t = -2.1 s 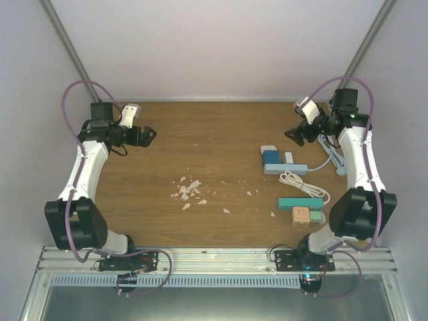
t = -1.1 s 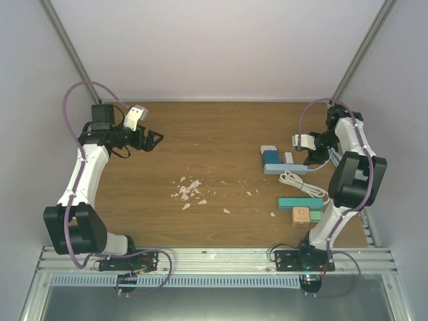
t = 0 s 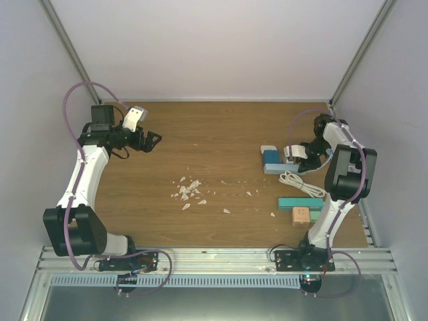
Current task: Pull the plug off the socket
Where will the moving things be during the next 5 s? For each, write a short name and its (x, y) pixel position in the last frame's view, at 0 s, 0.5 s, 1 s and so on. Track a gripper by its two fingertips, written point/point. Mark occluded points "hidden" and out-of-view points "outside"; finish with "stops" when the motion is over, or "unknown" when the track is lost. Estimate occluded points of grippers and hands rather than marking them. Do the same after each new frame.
white square plug adapter: (268, 149) (268, 149) (261, 145) (244, 137) (215, 140) (208, 140) (207, 141) (208, 142) stops
dark blue cube adapter: (271, 158) (271, 158) (263, 154) (246, 147) (217, 152) (211, 154) (211, 156) stops
light blue power strip: (286, 169) (286, 169) (278, 166) (260, 159) (233, 161) (227, 162) (227, 164) stops
small white charger: (288, 158) (288, 158) (280, 155) (262, 149) (234, 152) (228, 153) stops
robot's left gripper: (142, 129)/(161, 138) (140, 129)/(160, 136) (138, 126)/(158, 133) (137, 126)/(157, 132) (147, 130)/(162, 135) (172, 146)/(181, 149) (191, 150)/(199, 156) (200, 152)/(206, 159) stops
robot's right gripper: (299, 172)/(297, 163) (296, 176)/(294, 167) (292, 170)/(291, 165) (270, 162)/(269, 156) (241, 163)/(240, 158) (235, 163)/(234, 157) (234, 163)/(233, 158) (234, 164)/(233, 158) (234, 164)/(233, 158) (232, 167)/(232, 154) (231, 173)/(231, 151)

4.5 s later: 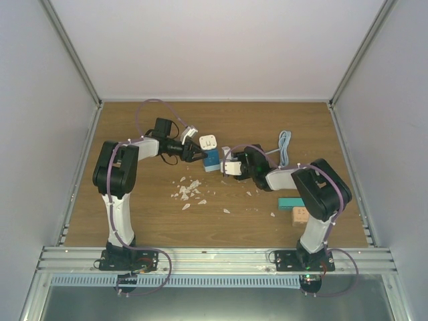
white square plug adapter: (208, 142) (207, 145) (201, 155) (196, 166) stops
dark blue cube adapter: (211, 157) (209, 159) (203, 168) (196, 177) stops
light blue power strip: (227, 165) (225, 166) (217, 172) (211, 177) stops
small white charger: (227, 154) (225, 156) (220, 164) (215, 173) stops
robot's left gripper: (204, 151)/(207, 156) (203, 153)/(206, 159) (195, 162)/(199, 172) (190, 168)/(192, 182) (190, 168)/(192, 182) (190, 167)/(192, 184) (191, 164)/(194, 184) (191, 162)/(194, 179) (191, 161)/(193, 173) (192, 159)/(194, 168) (194, 163)/(195, 170)
robot's right gripper: (232, 167)/(232, 154) (230, 173)/(231, 151) (234, 172)/(237, 148) (227, 177)/(227, 154) (217, 184)/(214, 163) (216, 183)/(214, 166) (216, 184)/(212, 164) (212, 173)/(212, 152) (221, 109)/(232, 88) (234, 72)/(246, 66) (240, 59)/(248, 62)

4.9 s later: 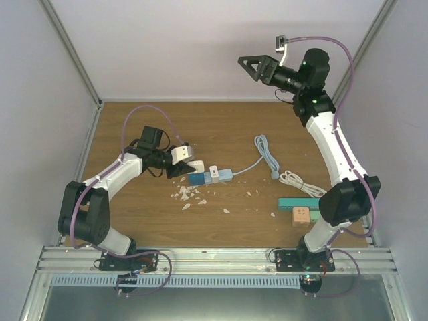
robot's right gripper: (240, 60)/(248, 63) (236, 78)/(244, 75) (233, 111)/(242, 98) (231, 125)/(238, 109) (230, 128)/(237, 111) (228, 130)/(235, 113) (220, 162)/(219, 140) (207, 180)/(202, 160) (201, 184)/(197, 165) stops

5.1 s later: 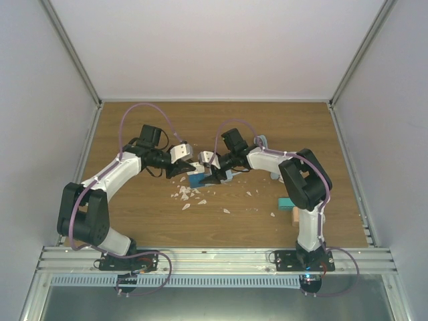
white square plug adapter: (195, 168) (195, 165) (194, 162) (192, 155) (194, 153) (195, 151) (195, 150) (194, 150) (193, 151) (193, 151) (179, 143)
robot's left gripper: (194, 165)/(195, 169) (193, 162)/(194, 166) (192, 158)/(193, 162) (188, 151)/(189, 155) (190, 150)/(190, 154) (190, 145)/(190, 149) (190, 146)/(190, 150) (190, 147)/(190, 151) (190, 148)/(190, 152) (191, 149)/(191, 154) (187, 145)/(188, 149)
robot's right gripper: (200, 183)/(196, 167) (200, 183)/(196, 164) (201, 173)/(198, 150) (207, 163)/(206, 138) (205, 154)/(207, 129) (195, 158)/(195, 131) (197, 162)/(195, 133) (194, 158)/(195, 129) (191, 156)/(193, 128) (192, 154)/(192, 128) (195, 149)/(197, 122)

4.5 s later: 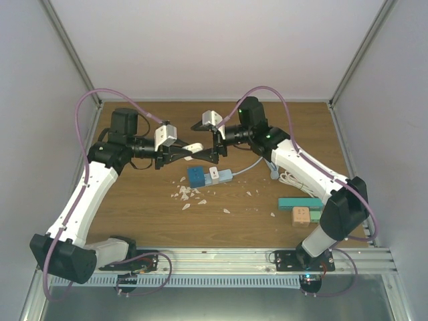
white square plug adapter: (193, 151) (179, 143) (165, 135) (144, 127) hidden hidden hidden hidden hidden hidden (126, 142)
robot's left gripper: (191, 149)/(192, 154) (185, 144)/(186, 148) (160, 132)/(163, 134) (141, 125)/(144, 128) (128, 119)/(130, 122) (126, 128)/(128, 131) (125, 140)/(130, 146) (132, 145)/(143, 158) (148, 131)/(160, 150) (174, 134)/(182, 155) (188, 154)/(192, 175)
robot's right gripper: (192, 154)/(192, 128) (197, 147)/(199, 119) (214, 126)/(222, 101) (238, 97)/(251, 81) (267, 75)/(280, 71) (278, 64)/(287, 65) (280, 59)/(288, 61) (280, 65)/(289, 65) (260, 105)/(269, 92) (237, 146)/(240, 125) (225, 169)/(221, 148)

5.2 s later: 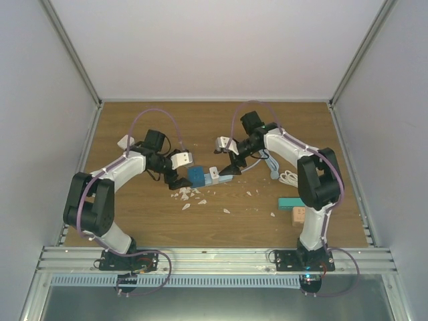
dark blue cube adapter: (196, 177) (196, 177) (196, 177) (195, 177) (194, 177) (191, 175) (189, 175) (188, 175) (188, 175) (187, 172) (183, 164)
small white charger: (214, 174) (214, 174) (214, 173) (213, 173) (211, 173) (208, 172) (206, 171) stops
robot's left gripper: (188, 164)/(192, 185) (192, 166)/(195, 184) (194, 170)/(196, 183) (193, 169)/(196, 184) (192, 169)/(195, 183) (188, 168)/(192, 181) (187, 168)/(190, 182) (192, 160)/(195, 179) (193, 165)/(194, 179) (192, 163)/(194, 177) (192, 153)/(193, 168)
robot's right gripper: (220, 175)/(215, 154) (215, 181)/(210, 161) (212, 181)/(209, 170) (211, 181)/(208, 170) (209, 181)/(206, 170) (206, 180)/(204, 170) (205, 180)/(202, 169) stops

